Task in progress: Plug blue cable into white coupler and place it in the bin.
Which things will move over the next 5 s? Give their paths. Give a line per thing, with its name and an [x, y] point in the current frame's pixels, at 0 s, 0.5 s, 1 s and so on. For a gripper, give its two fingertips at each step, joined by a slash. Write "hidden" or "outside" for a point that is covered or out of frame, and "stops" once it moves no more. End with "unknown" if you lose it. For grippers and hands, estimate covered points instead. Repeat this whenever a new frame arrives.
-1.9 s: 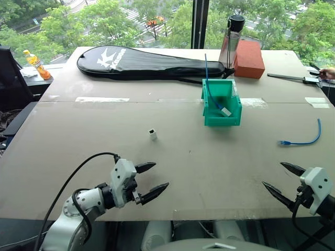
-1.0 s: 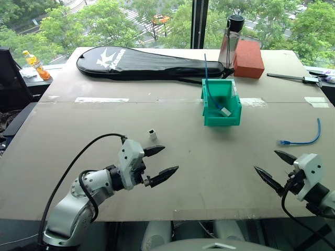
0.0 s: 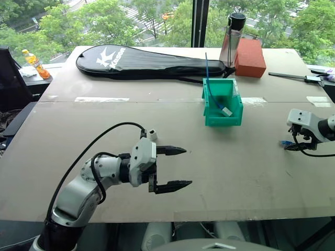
blue network cable: [306, 138] [305, 141] [234, 141] [220, 141] [220, 141] [220, 141] [263, 116] [257, 93] [249, 101] [251, 103] [251, 104]
left gripper: [187, 151]/[193, 181] [189, 141]/[197, 170] [173, 145]/[181, 170] [171, 139]/[179, 161] [186, 132]/[191, 154] [195, 142]/[197, 149] [221, 127]/[222, 134] [221, 105]/[223, 111] [217, 109]/[217, 116] [218, 111]/[219, 118] [219, 112]/[221, 118]
right gripper: [288, 131]/[284, 149] [281, 140]/[279, 144] [213, 144]/[212, 148] [205, 127]/[203, 149] [236, 138]/[225, 163] [244, 147]/[229, 168] [227, 134]/[218, 145] [218, 116]/[220, 124] [215, 112]/[218, 122] [216, 106]/[217, 113] [221, 107]/[221, 113]

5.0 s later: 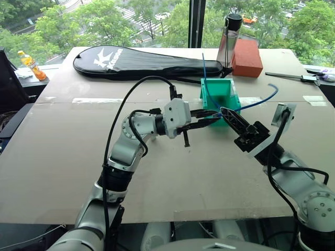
blue network cable: [251, 104] [254, 101] [249, 101] [246, 96] [243, 92] [230, 86] [202, 94] [178, 100] [176, 105] [175, 110] [170, 116]
white coupler: [153, 134] [153, 134] [153, 134] [163, 136] [173, 138] [189, 138] [191, 140] [192, 141] stops
left gripper: [219, 112]/[221, 118] [196, 101]/[207, 127] [141, 122]/[154, 136] [157, 127]/[166, 139] [173, 133]/[179, 141] [193, 136]/[196, 142] [194, 138]/[197, 143] [195, 139]/[198, 145] stops
right gripper: [221, 107]/[221, 113] [221, 109]/[221, 115] [217, 108]/[218, 114] [217, 112]/[216, 117] [216, 116]/[214, 121] [212, 119]/[209, 123] [198, 125]/[197, 130] [186, 130]/[186, 135] [187, 133]/[188, 137] [189, 135]/[190, 140] [187, 136]/[188, 141]

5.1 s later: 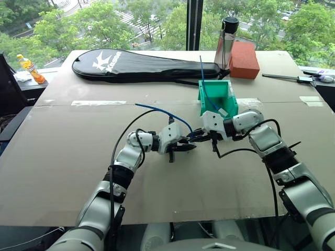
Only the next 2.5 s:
blue network cable: [169, 116] [176, 110] [178, 90] [197, 58] [200, 75] [203, 89]
white coupler: [192, 143] [193, 143] [201, 124] [219, 95] [220, 105] [221, 114]
left gripper: [194, 141]/[197, 146] [194, 141]/[197, 146] [204, 122]/[207, 127] [220, 92]/[223, 96] [203, 90]/[213, 97] [176, 90]/[192, 100]
right gripper: [186, 136]/[188, 141] [188, 134]/[189, 140] [227, 114]/[217, 132] [273, 130]/[252, 141] [270, 124]/[250, 136] [266, 119]/[248, 132]

